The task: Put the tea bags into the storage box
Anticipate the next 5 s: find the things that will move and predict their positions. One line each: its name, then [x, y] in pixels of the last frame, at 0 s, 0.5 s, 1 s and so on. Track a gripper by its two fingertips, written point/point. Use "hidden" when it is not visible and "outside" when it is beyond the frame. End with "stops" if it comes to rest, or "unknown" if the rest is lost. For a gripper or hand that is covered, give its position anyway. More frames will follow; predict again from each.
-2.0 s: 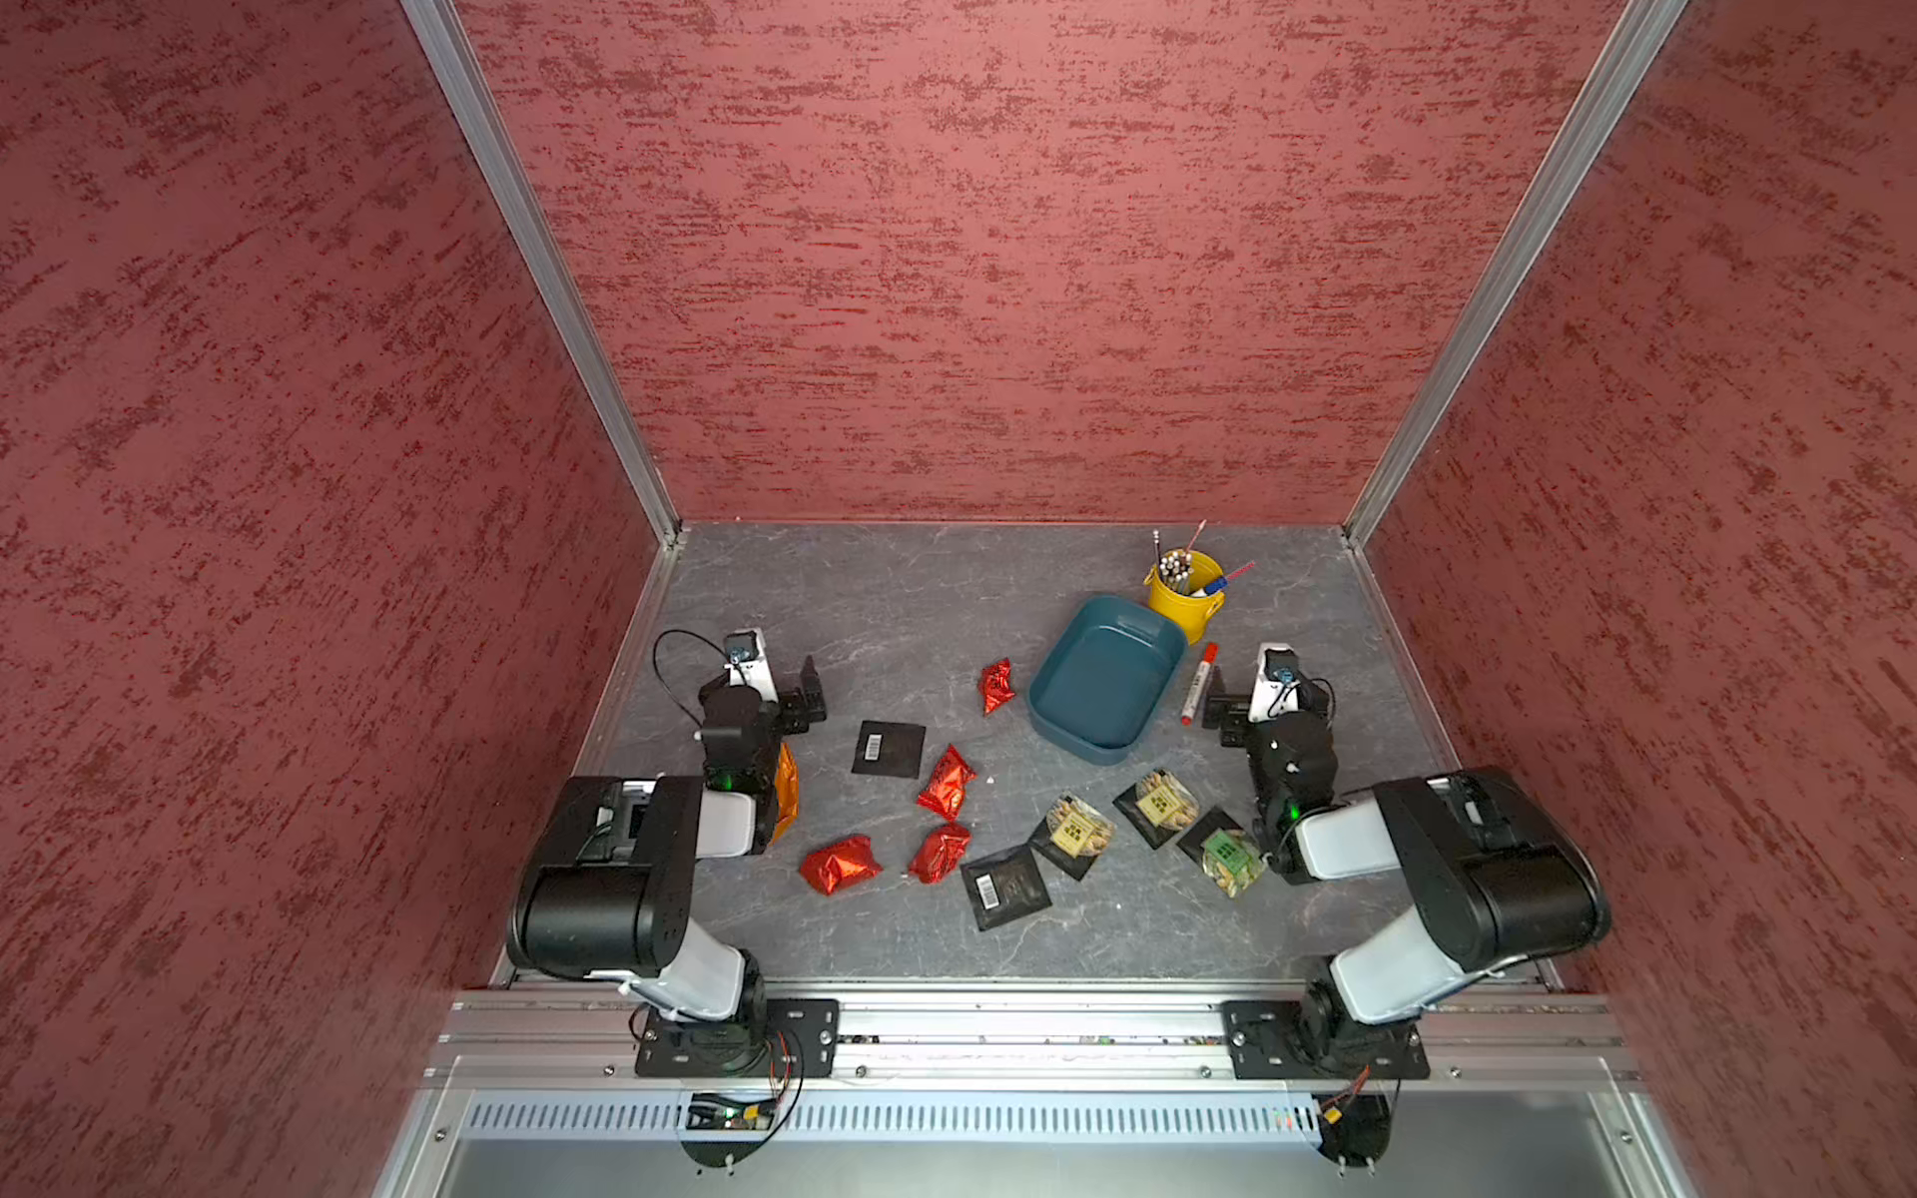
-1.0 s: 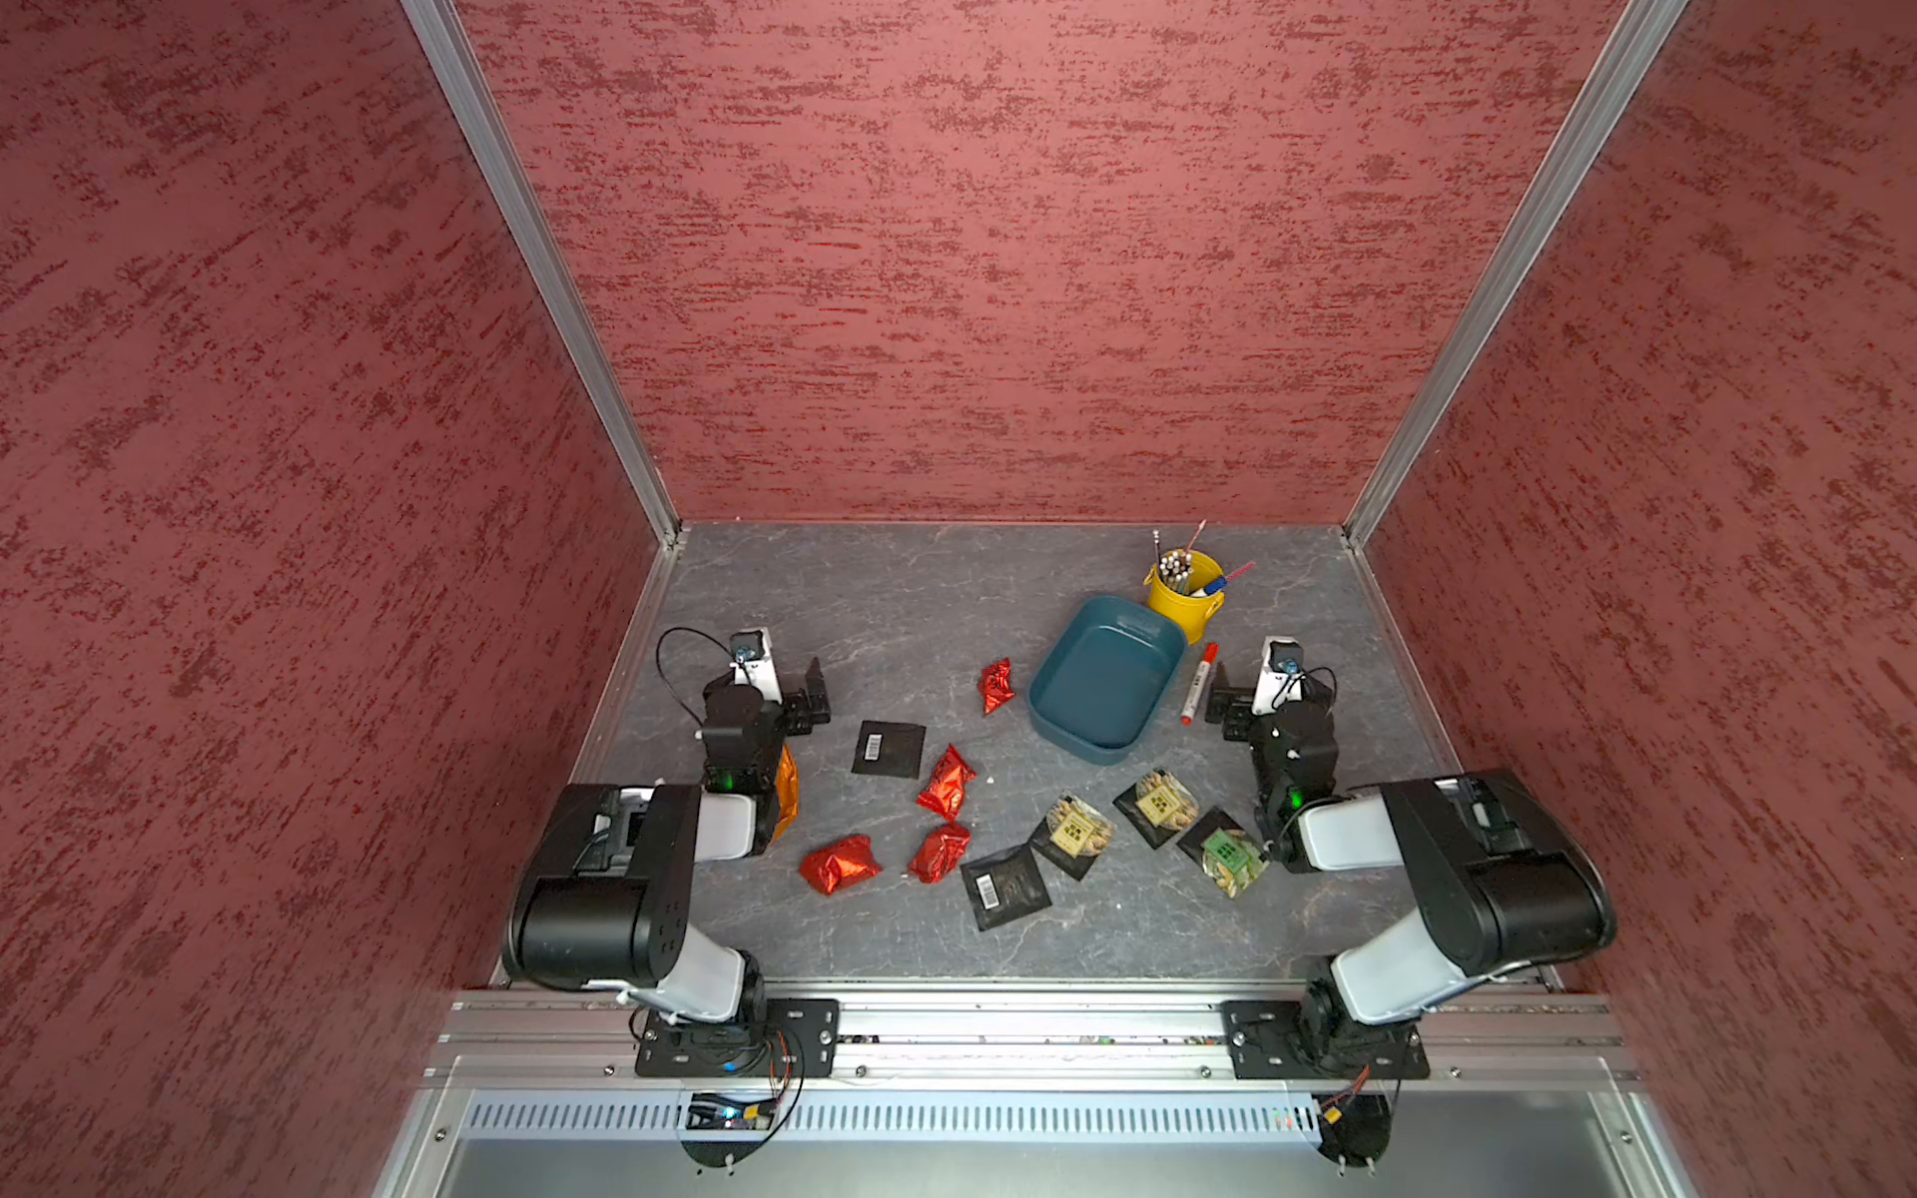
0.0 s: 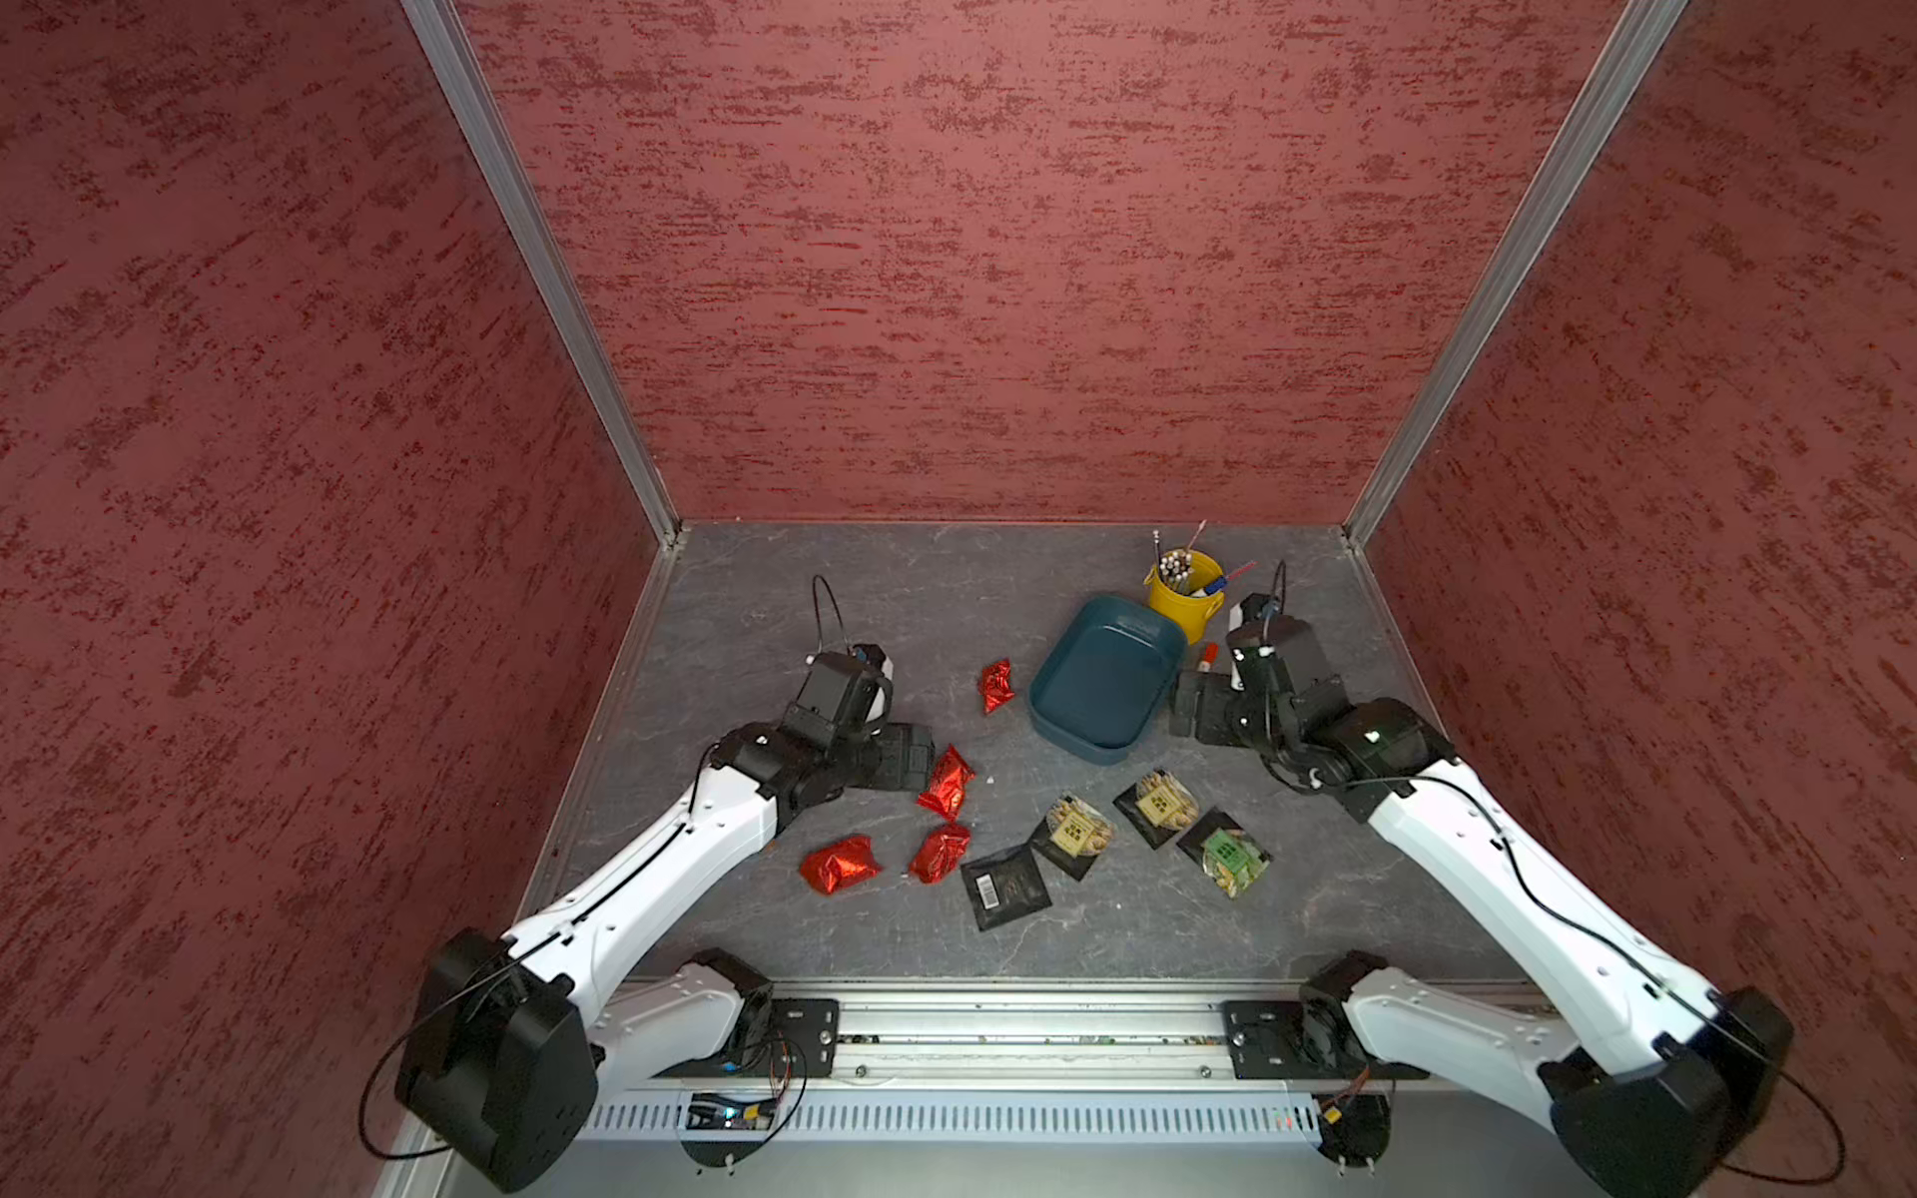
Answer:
red tea bag: [947, 782] [947, 782] [947, 782] [947, 787] [947, 788] [1014, 695] [1074, 689] stops
robot's left gripper: [860, 747]/[932, 753] [898, 778]/[966, 790] [926, 773]/[984, 786] [936, 777]/[974, 786] [944, 774]/[970, 781] [1012, 672]/[1043, 679] [1071, 673]/[1101, 679] [1055, 664]/[1114, 678] [909, 773]/[985, 788] [889, 849]/[961, 861] [915, 855]/[965, 862]
robot's right gripper: [1174, 691]/[1254, 699] [1160, 723]/[1239, 733] [1162, 728]/[1242, 738] [1164, 731]/[1244, 740] [1165, 739]/[1245, 748] [1174, 755]/[1254, 764] stops

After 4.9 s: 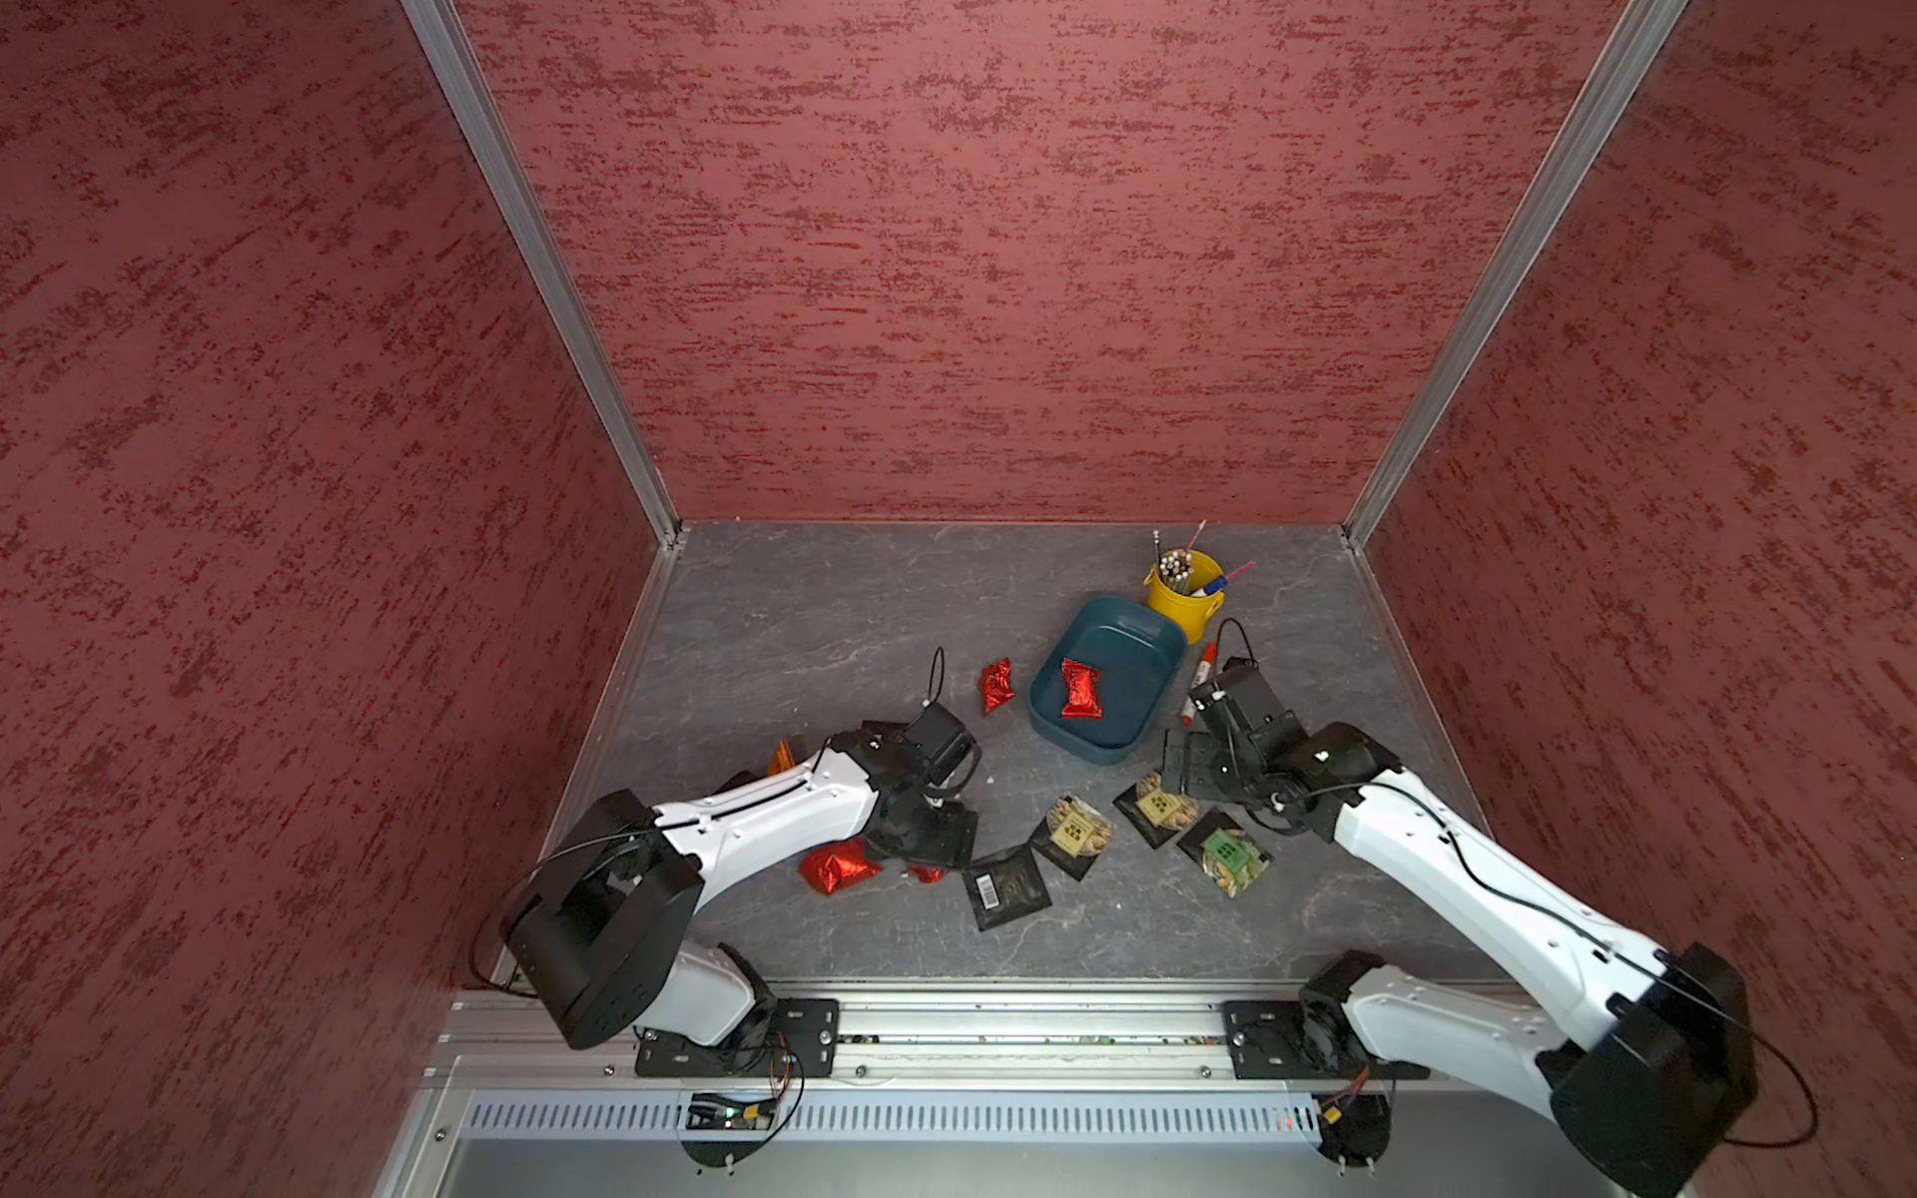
red tea bag: [938, 857] [950, 838] [1025, 732] [1100, 719] [1111, 724] hidden hidden hidden hidden hidden [1111, 725]
orange tea bag: [779, 797] [779, 797] hidden [779, 797] [779, 797] [779, 797] [779, 797] [779, 797] [782, 802] [792, 802] [841, 767]
robot's left gripper: [911, 851]/[968, 860] [928, 854]/[958, 858] [1018, 725]/[1049, 730] [1086, 685]/[1125, 690] [976, 671]/[1036, 674] [804, 778]/[872, 768] [779, 813]/[835, 798] [779, 805]/[824, 793] [786, 811]/[819, 804] [796, 806]/[808, 803] [827, 767]/[834, 766]
robot's right gripper: [1167, 761]/[1246, 770] [1168, 760]/[1247, 770] [1170, 777]/[1248, 791] [1172, 775]/[1250, 793] [1151, 758]/[1228, 771] [1069, 724]/[1143, 727] [1056, 720]/[1130, 722] [1058, 721]/[1132, 722] [1060, 723]/[1134, 724] [1062, 722]/[1138, 722] [1076, 731]/[1151, 734]

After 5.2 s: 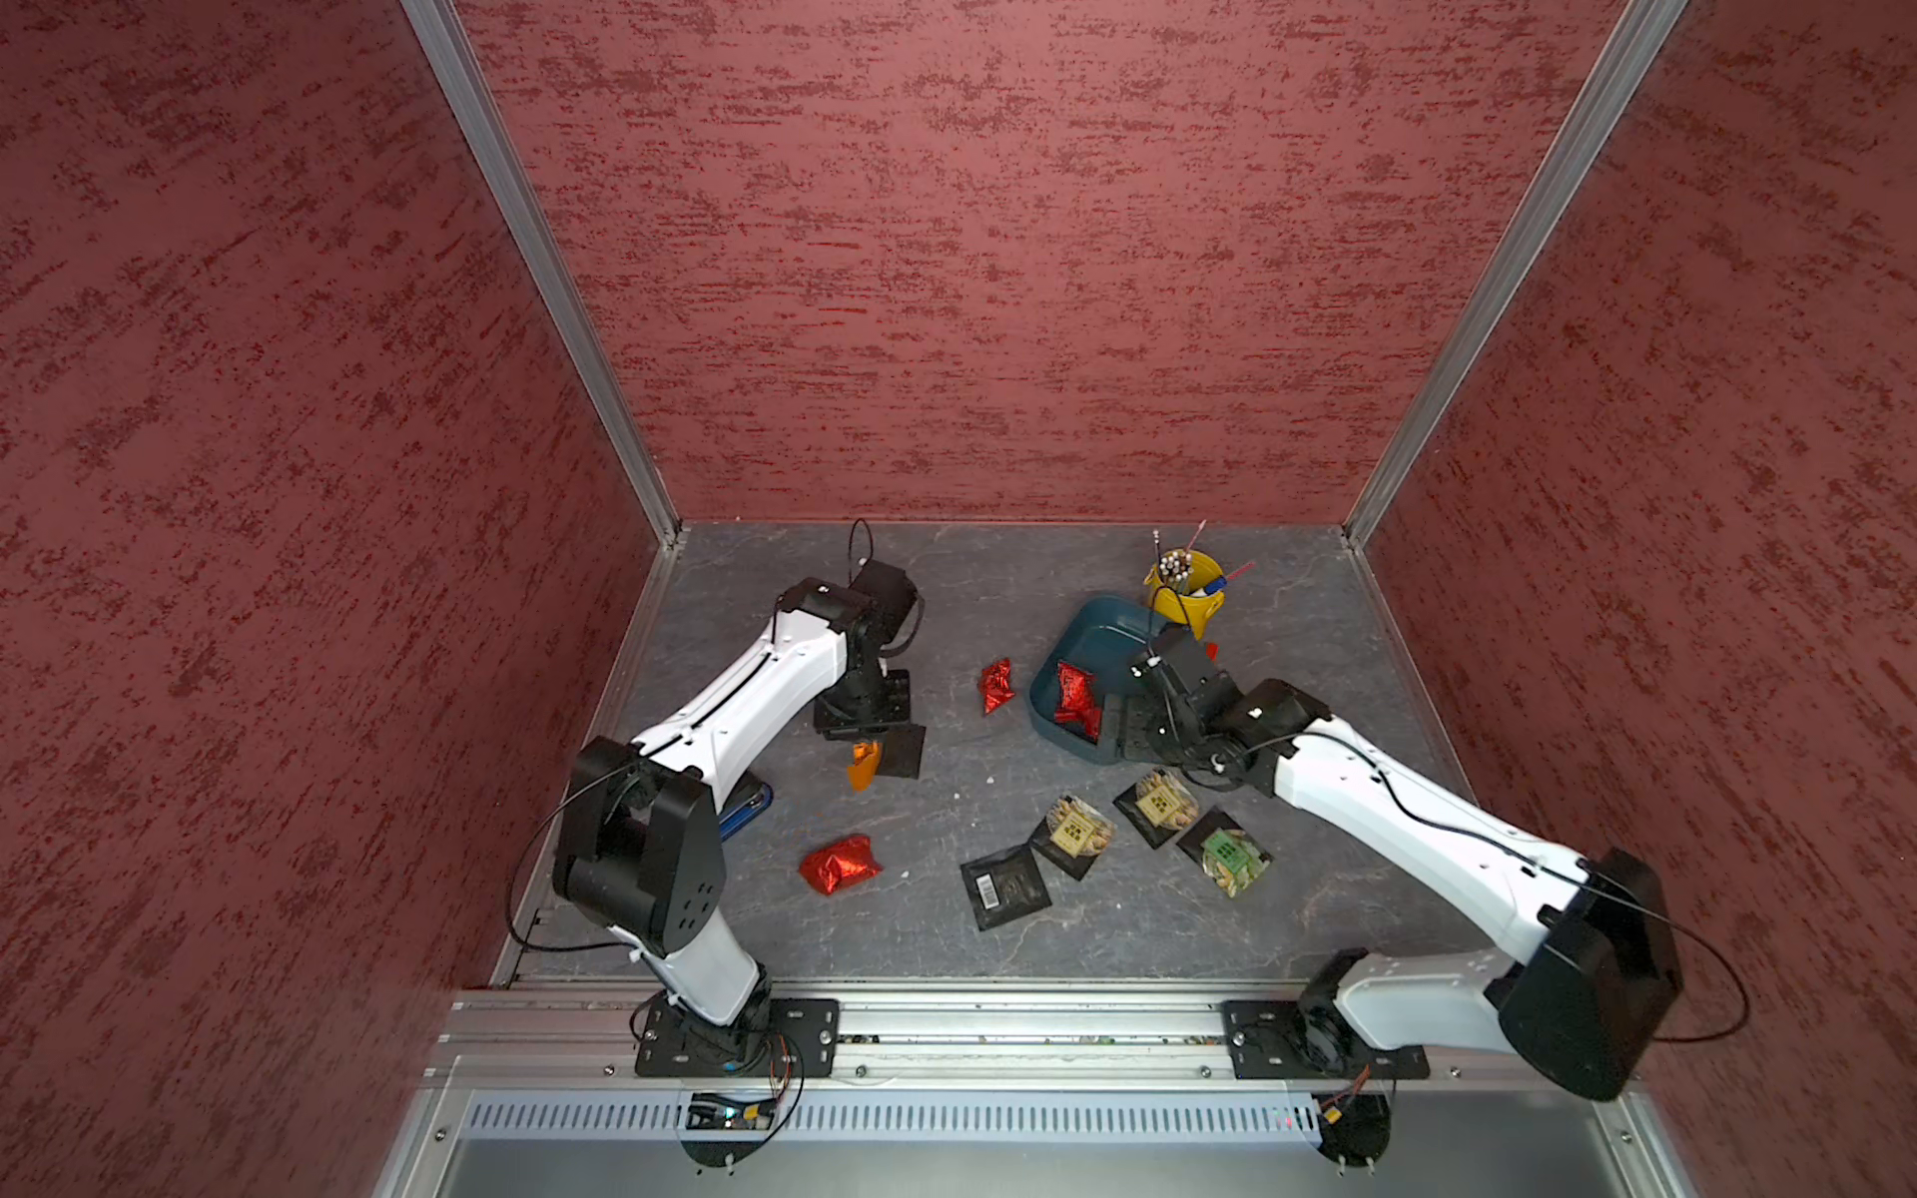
orange tea bag: [866, 749] [1036, 674] [1117, 674] stops
robot's left gripper: [873, 739]/[880, 738] [1042, 662]/[1048, 661] [1103, 654]/[1140, 647] [964, 636]/[1011, 623] [867, 763]/[874, 759] [870, 747]/[872, 746] stops
robot's right gripper: [1103, 725]/[1179, 734] [1165, 723]/[1244, 743] [1178, 731]/[1258, 752] [1102, 732]/[1180, 744] [962, 755]/[1035, 763] [912, 759]/[980, 772] [898, 749]/[962, 768] [896, 744]/[956, 768] [881, 721]/[931, 752] [873, 717]/[914, 749] [875, 722]/[907, 748]

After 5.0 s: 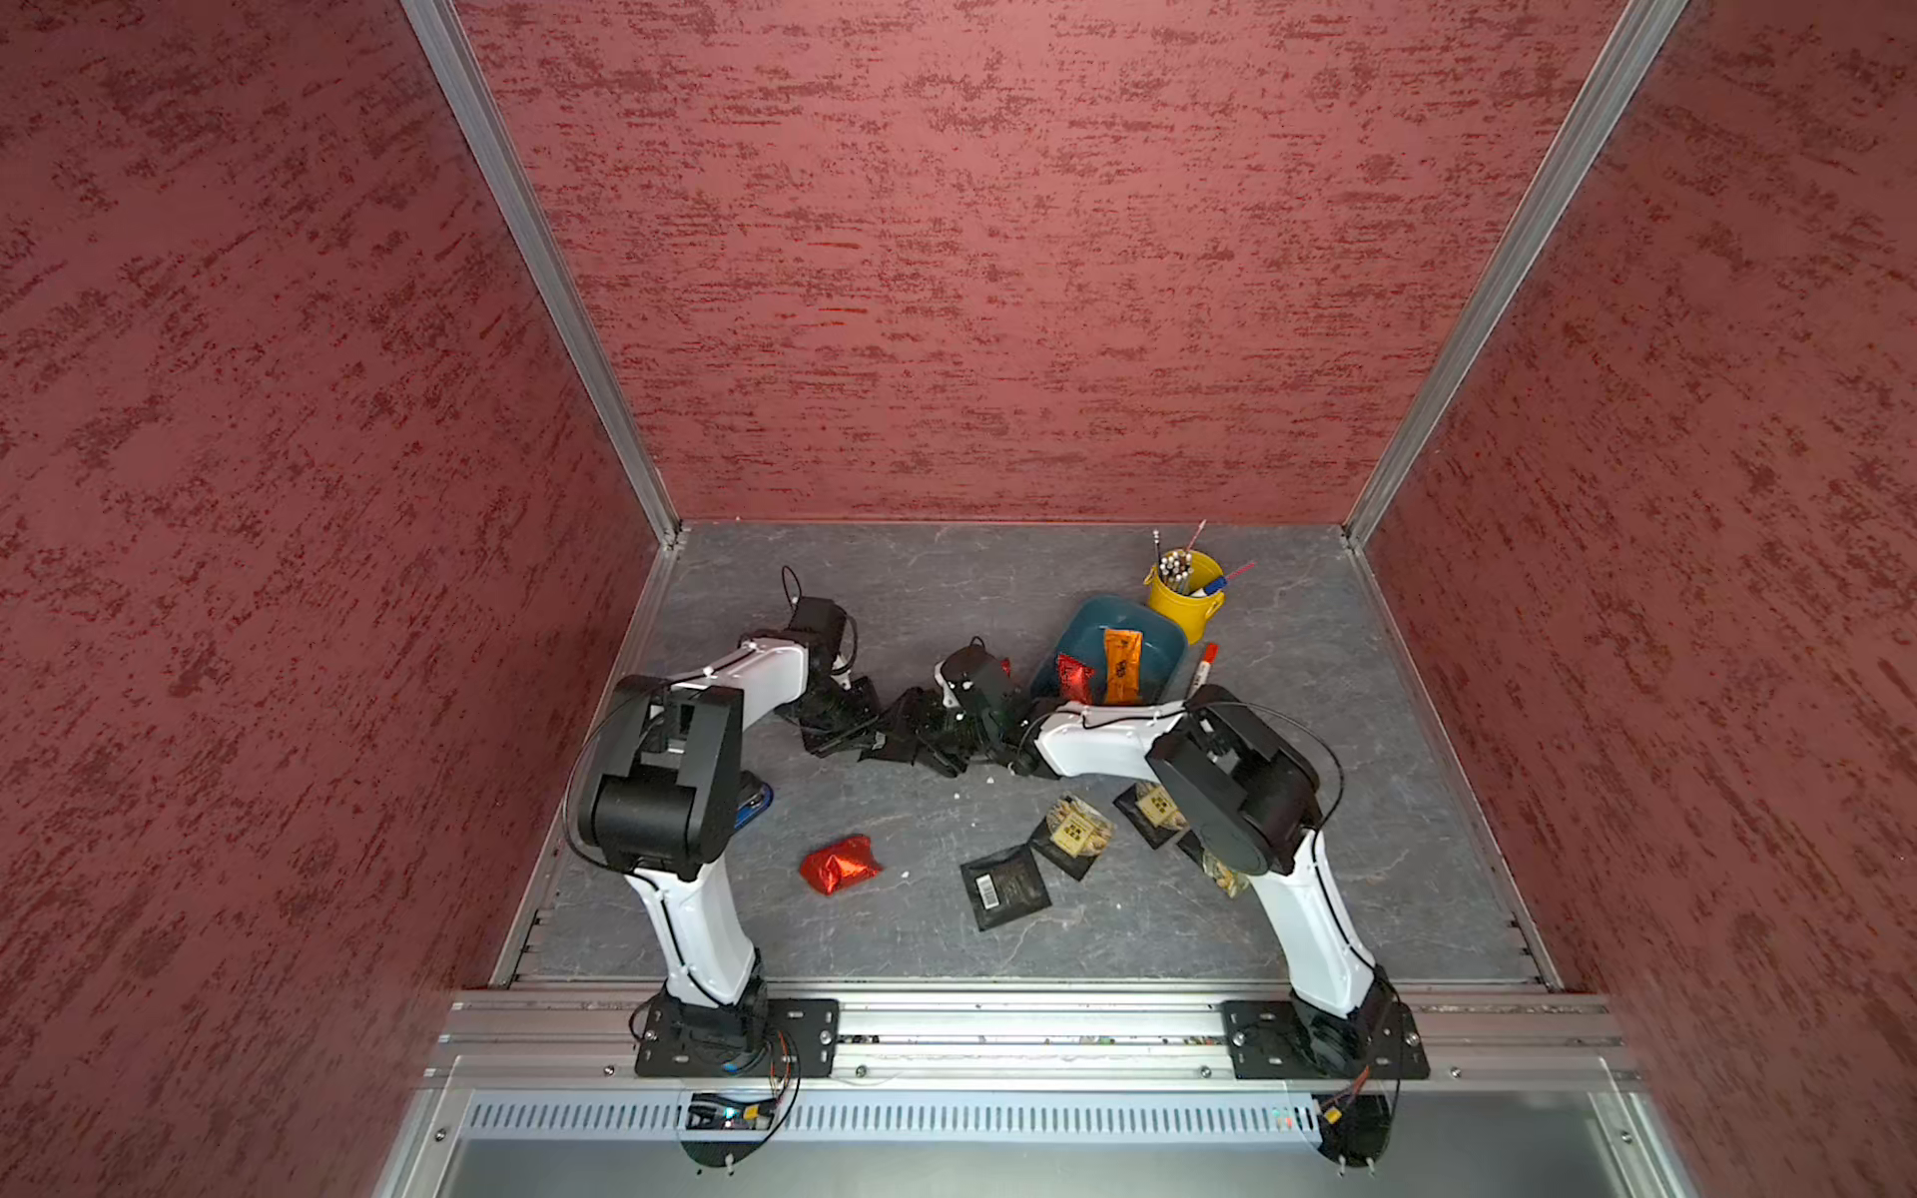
black tea bag with white label: [893, 737] [893, 742] [895, 739] [920, 727] [1029, 678] [1081, 669] [1079, 683] [1071, 698] stops
red tea bag: [839, 866] [839, 866] [839, 866] [839, 866] [839, 866] [839, 866] [839, 866] [839, 866] [843, 863] [868, 848] [953, 789]
robot's left gripper: [871, 742]/[873, 742] [871, 742]/[873, 742] [872, 742]/[874, 742] [869, 692]/[871, 691] [820, 761]/[866, 740] [790, 838]/[863, 810] [788, 870]/[865, 839] [800, 891]/[872, 859] [816, 881]/[871, 855] [839, 858]/[883, 838] [959, 726]/[1002, 710]
robot's right gripper: [875, 722]/[907, 748] [895, 734]/[924, 753] [908, 744]/[912, 747] [916, 732]/[917, 732] [1032, 673]/[1033, 674] [1096, 670]/[1097, 670] [1086, 668]/[1125, 698] [1094, 663]/[1138, 694] [1101, 663]/[1146, 693] [1119, 664]/[1163, 696] [1142, 701]/[1184, 739]

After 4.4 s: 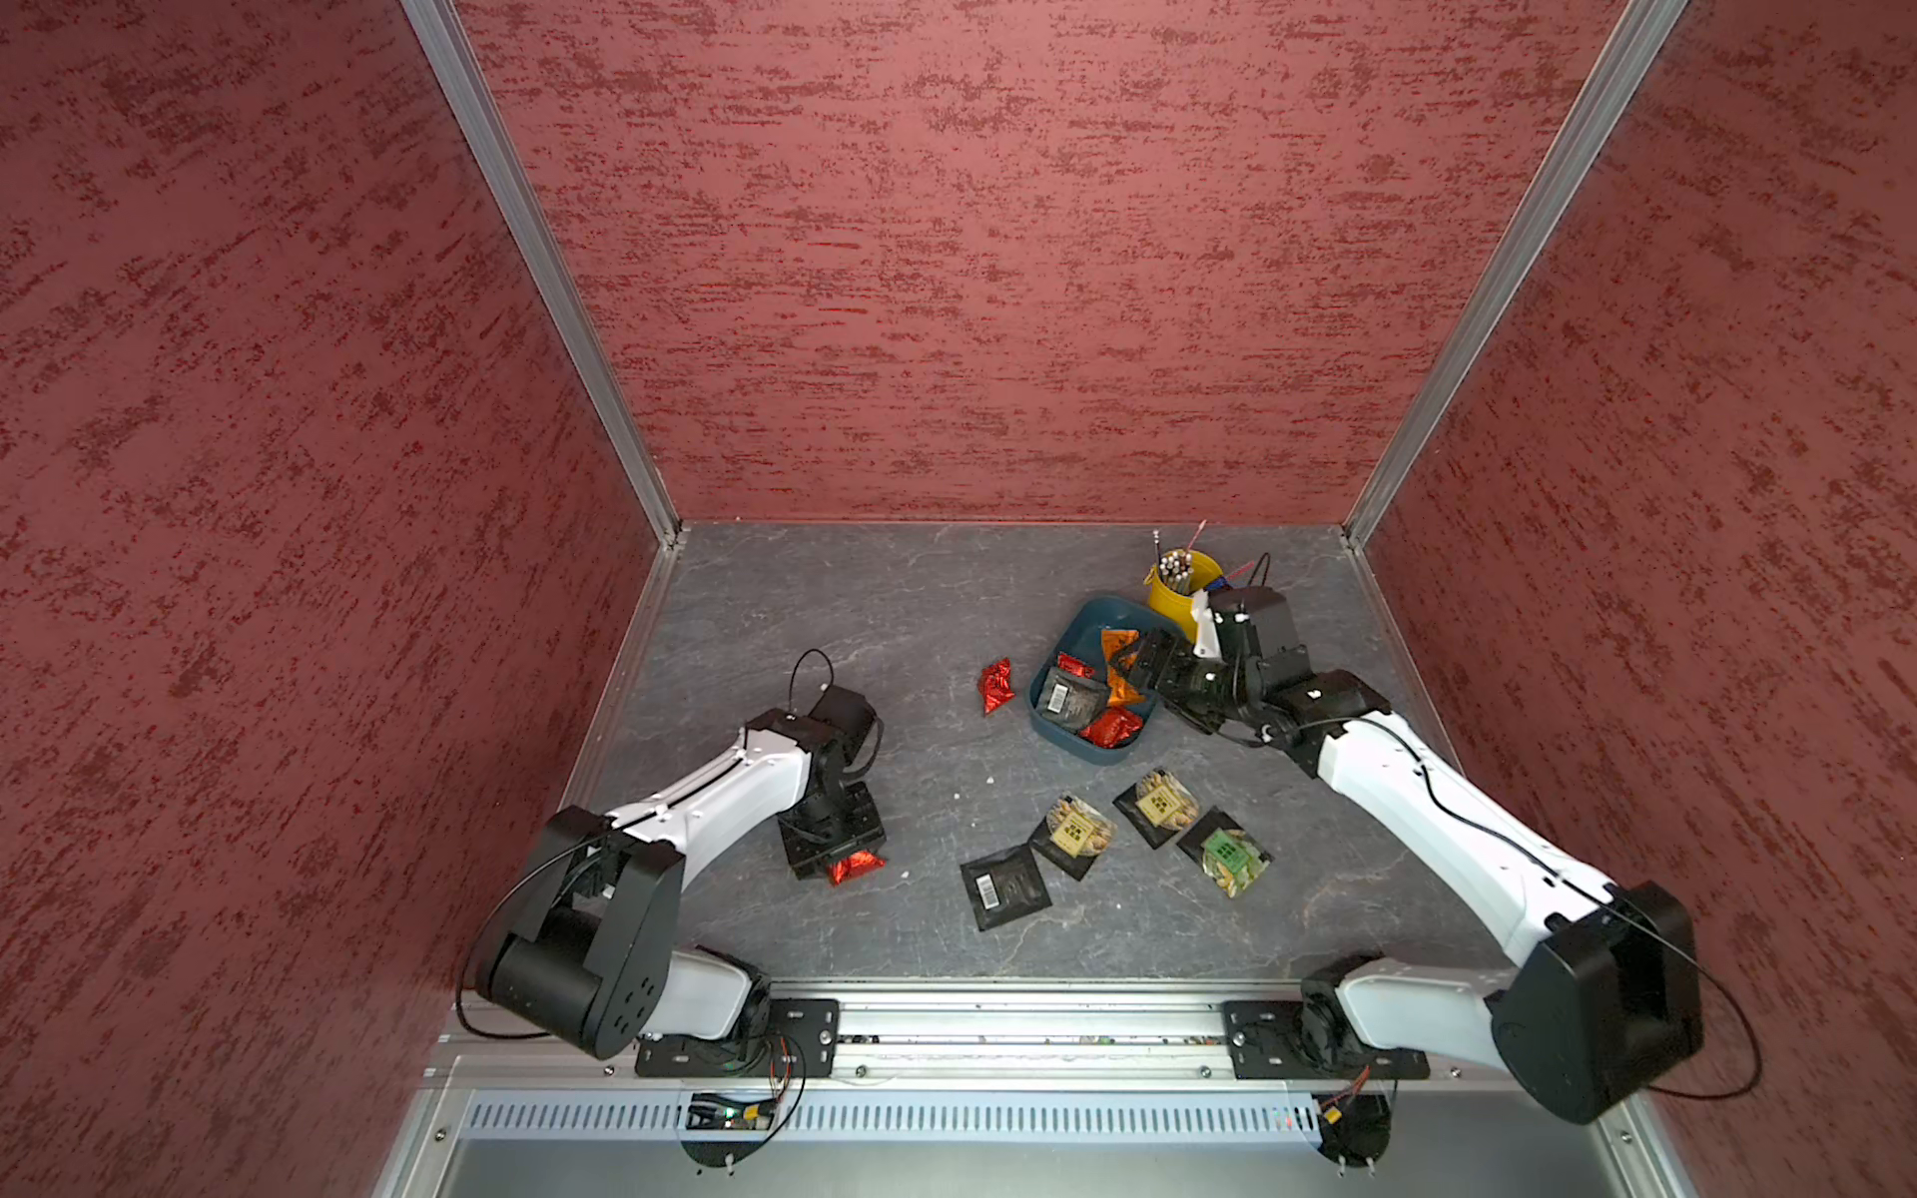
red tea bag: [851, 860] [936, 801] [1022, 742] [1093, 698] stops
red tea bag: [997, 686] [997, 686] [997, 686] [997, 686] [997, 686] [997, 686] [995, 689] [991, 689] [1021, 635] [1129, 674] [1147, 665]
robot's left gripper: [829, 872]/[873, 852] [930, 748]/[973, 730] [1047, 673]/[1088, 659] [1020, 672]/[1080, 655] [958, 686]/[1013, 670] [965, 702]/[1012, 687] [977, 702]/[1007, 692] [981, 696]/[1000, 690] [1011, 644]/[1030, 638] [1078, 664]/[1119, 653] [1012, 683]/[1059, 671]
robot's right gripper: [1114, 657]/[1159, 688] [1136, 703]/[1179, 741] [1154, 722]/[1197, 763] [1155, 727]/[1198, 768] [1156, 726]/[1199, 768] [1157, 727]/[1200, 768] [1157, 727]/[1200, 768] [1161, 725]/[1204, 767] [1164, 735]/[1208, 777] [1173, 742]/[1216, 785] [1143, 791]/[1186, 832]

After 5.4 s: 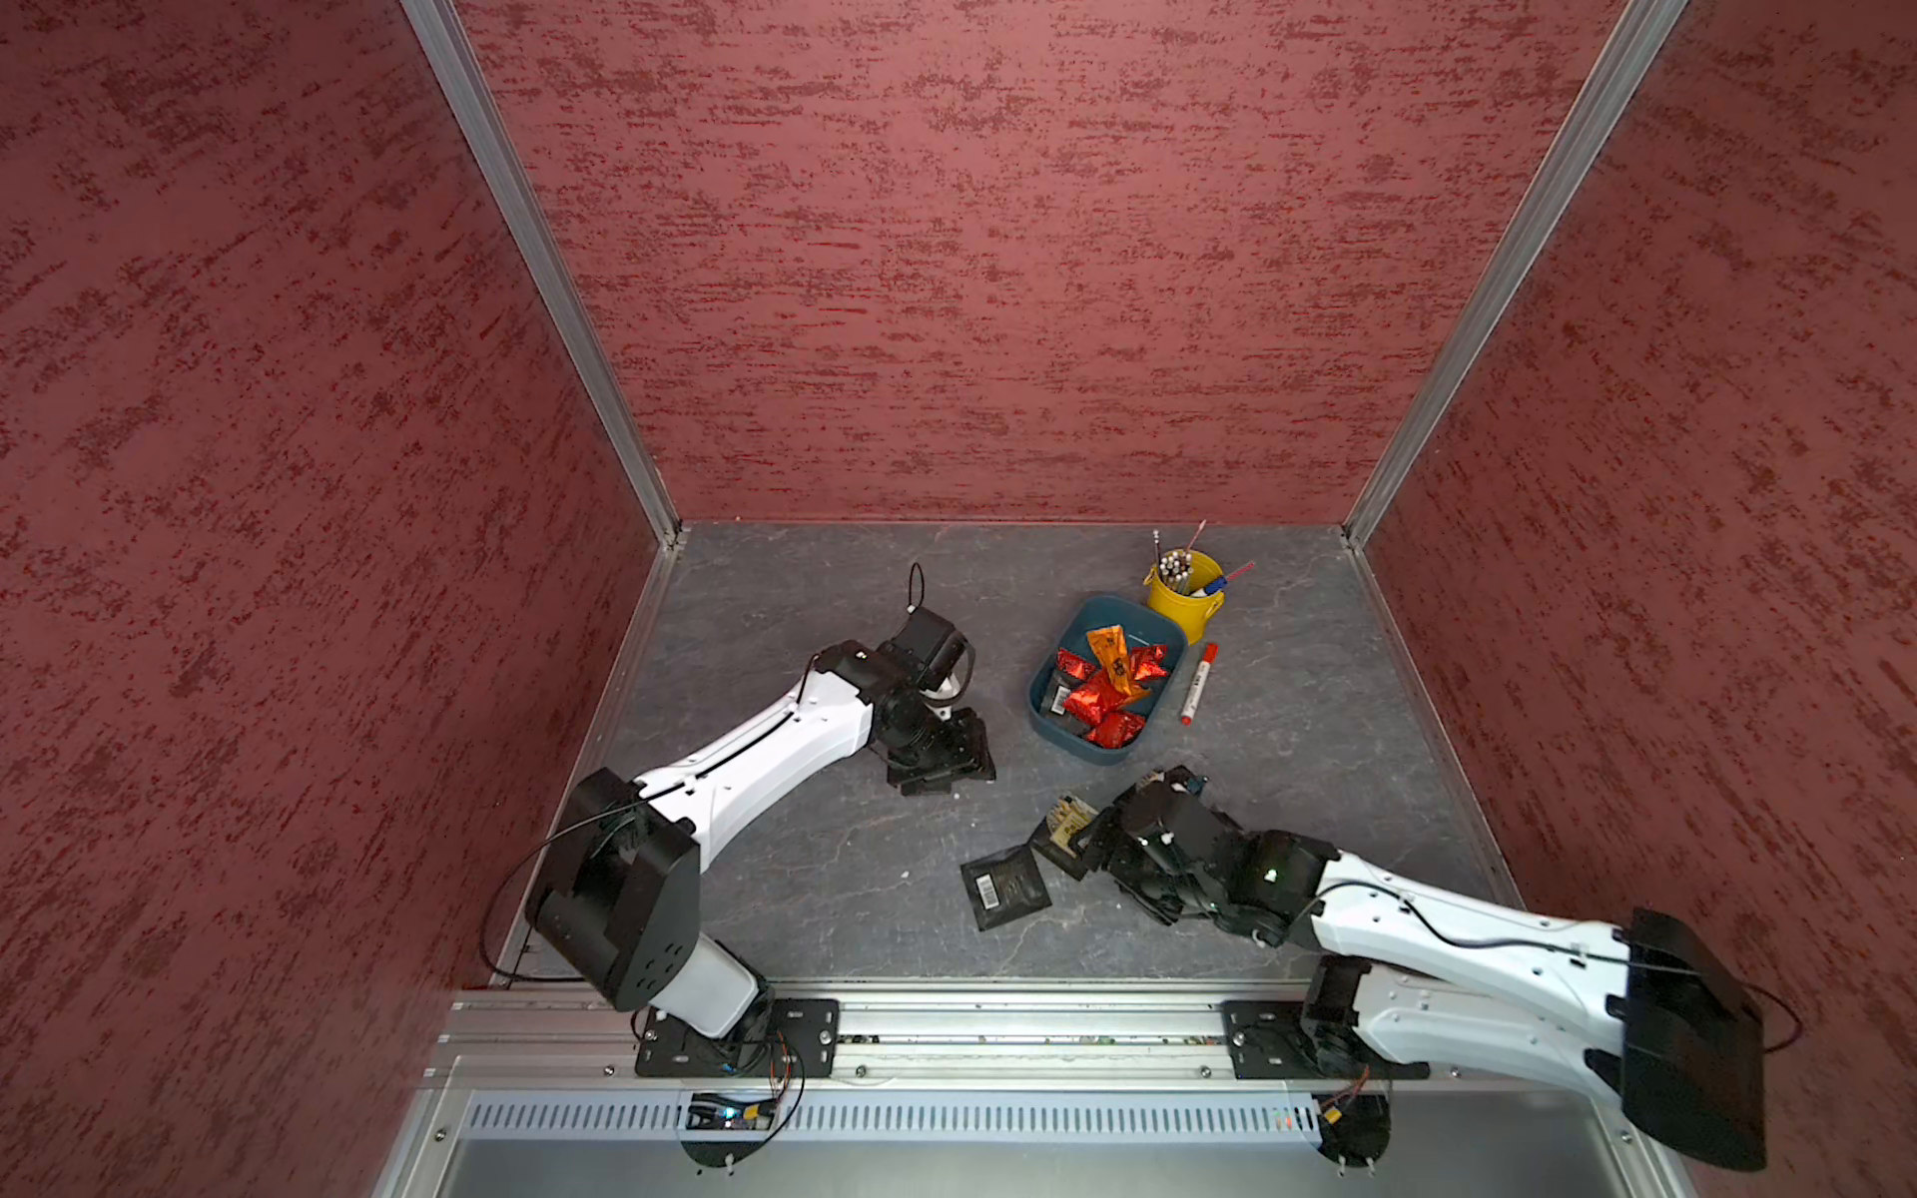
black tea bag with white label: [1006, 887] [1006, 887] [1006, 887] [1006, 887] [1009, 884] [1013, 880] [1013, 876] [1008, 840] [1058, 757] [1103, 693] [1118, 684]
robot's left gripper: [951, 787]/[993, 776] [955, 838]/[960, 837] [969, 870]/[971, 869] [973, 875]/[974, 874] [975, 878]/[977, 878] [977, 878]/[978, 878] [977, 876]/[979, 875] [970, 769]/[971, 769] [960, 782]/[962, 782] [971, 792]/[973, 792] [975, 795]/[977, 794]
robot's right gripper: [1071, 842]/[1117, 878] [1030, 867]/[1074, 904] [1022, 876]/[1066, 914] [1016, 875]/[1057, 913] [1011, 872]/[1048, 911] [1019, 882]/[1042, 905] [1030, 896]/[1030, 896] [1013, 856]/[1014, 857] [1086, 746]/[1087, 747] [1103, 698]/[1103, 699] [1102, 673]/[1107, 681]

